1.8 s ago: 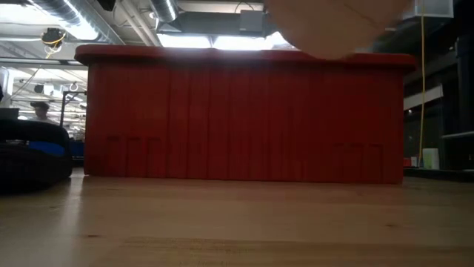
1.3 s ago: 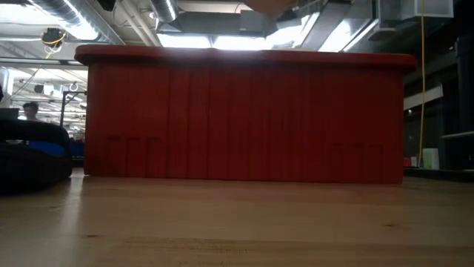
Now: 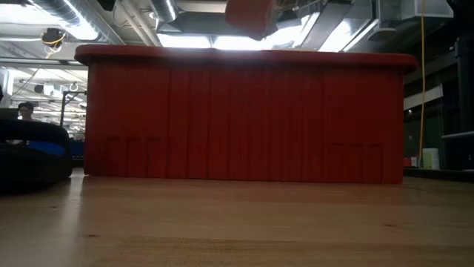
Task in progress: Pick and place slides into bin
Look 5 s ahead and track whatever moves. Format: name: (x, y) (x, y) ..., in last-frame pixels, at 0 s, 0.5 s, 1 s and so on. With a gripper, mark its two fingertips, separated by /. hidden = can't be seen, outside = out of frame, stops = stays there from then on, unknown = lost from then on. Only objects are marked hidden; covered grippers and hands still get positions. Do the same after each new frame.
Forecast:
pink slide sandal: (250, 16) (252, 42) hidden hidden hidden hidden hidden hidden hidden hidden hidden
right gripper: outside (262, 34)/(256, 36) (264, 79)/(258, 81) (267, 93)/(261, 95) (272, 105)/(266, 107) (272, 113)/(266, 114) (273, 118)/(267, 119) (271, 127)/(265, 128) (271, 135)/(265, 136) (273, 137)/(267, 139) (276, 139)/(269, 141)

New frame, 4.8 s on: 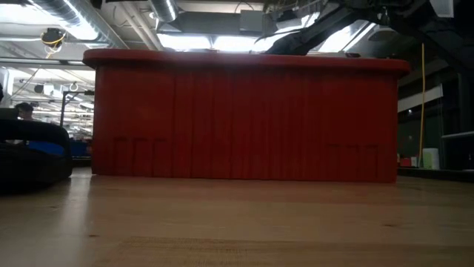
right gripper: (275, 139)/(269, 140) (277, 139)/(270, 141) (278, 139)/(270, 142) (277, 137)/(268, 142) (274, 128)/(266, 133) (273, 106)/(266, 111) (271, 74)/(267, 75) (270, 54)/(267, 51) outside outside outside

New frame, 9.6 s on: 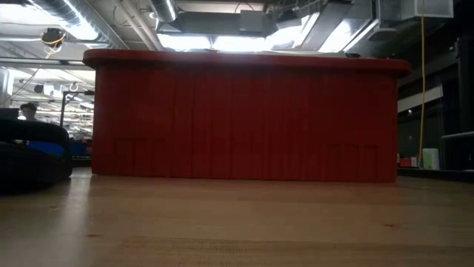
black slide sandal: (33, 156) (33, 156) (33, 156) (34, 157) (39, 139) (46, 108) (85, 67) (179, 23) (237, 9) (238, 3) (238, 17)
left gripper: outside outside (6, 144)/(19, 136) (11, 150)/(21, 145) (22, 131)/(32, 129) (37, 93)/(48, 94) (77, 47)/(89, 50) outside outside outside outside

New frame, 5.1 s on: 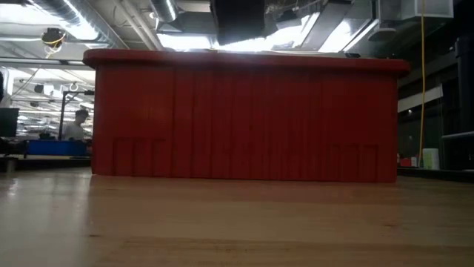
left gripper: outside outside outside (223, 83)/(229, 85) (222, 96)/(227, 98) (220, 109)/(226, 110) (216, 120)/(221, 121) (211, 125)/(217, 125) (208, 127)/(215, 129) (205, 129)/(214, 132) (205, 125)/(216, 129)

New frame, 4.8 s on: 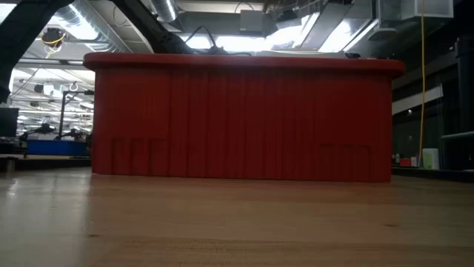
left gripper: (204, 128)/(214, 133) (208, 119)/(218, 124) (214, 97)/(222, 102) (212, 62)/(219, 68) (195, 15)/(200, 20) outside outside outside outside outside outside

